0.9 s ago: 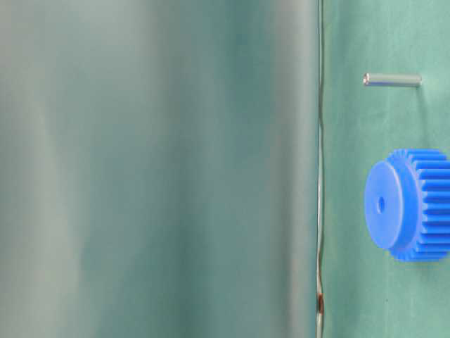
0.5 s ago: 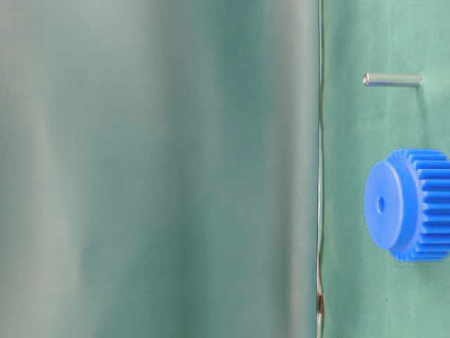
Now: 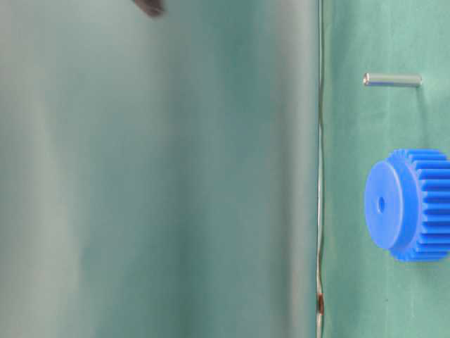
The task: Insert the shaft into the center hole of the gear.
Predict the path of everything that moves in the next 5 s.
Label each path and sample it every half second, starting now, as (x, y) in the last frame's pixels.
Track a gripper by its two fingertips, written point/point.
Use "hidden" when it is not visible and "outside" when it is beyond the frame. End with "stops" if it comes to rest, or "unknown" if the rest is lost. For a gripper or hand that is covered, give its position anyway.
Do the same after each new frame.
silver metal shaft: (392, 80) (392, 80) (392, 80) (384, 79) (340, 74) (310, 70) (306, 85) (313, 147) (323, 204) (342, 206) (355, 206)
black robot gripper: outside (347, 73)/(316, 80) (361, 79)/(342, 83) (363, 82)/(354, 85) (319, 75)/(311, 78) (289, 69)/(282, 73) (284, 85)/(277, 89) (290, 149)/(283, 152) (300, 206)/(293, 208) (319, 209)/(312, 211) (332, 211)/(325, 212)

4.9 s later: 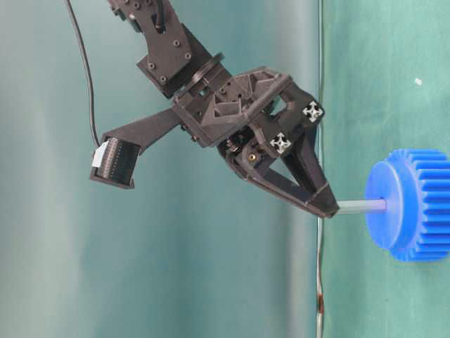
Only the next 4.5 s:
silver metal shaft: (357, 207) (337, 196) (327, 198) (352, 205) (373, 205) (392, 204) (397, 204) stops
black robot gripper: (335, 212)/(328, 213) (313, 201)/(306, 203) (304, 202)/(298, 204) (331, 211)/(324, 212) (354, 210)/(346, 211) (375, 208)/(368, 209) (382, 208)/(374, 209) (383, 207)/(363, 206) (321, 197)/(300, 197) (255, 188)/(239, 189)

